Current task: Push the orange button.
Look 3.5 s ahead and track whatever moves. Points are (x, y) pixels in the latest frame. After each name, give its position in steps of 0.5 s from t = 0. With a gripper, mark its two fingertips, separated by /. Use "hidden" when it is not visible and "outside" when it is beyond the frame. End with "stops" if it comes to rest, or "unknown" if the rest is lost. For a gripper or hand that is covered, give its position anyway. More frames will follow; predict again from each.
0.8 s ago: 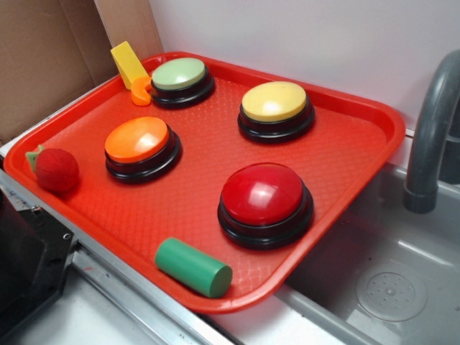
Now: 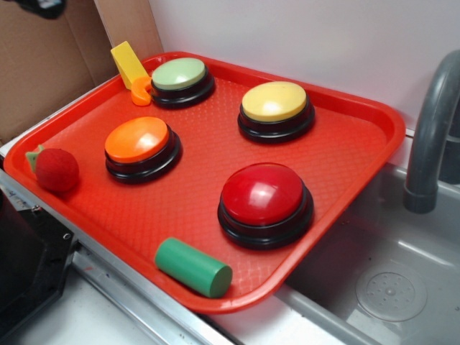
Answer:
orange button with black base: (143, 149) (143, 149) (143, 149) (122, 166) (109, 176) stops
robot's right gripper: (22, 6)/(57, 19) (108, 71)/(137, 91) (131, 123)/(158, 146) (140, 135)/(165, 158) (106, 101)/(135, 122) (89, 86)/(119, 106) (72, 77)/(107, 95) (60, 73)/(96, 91)

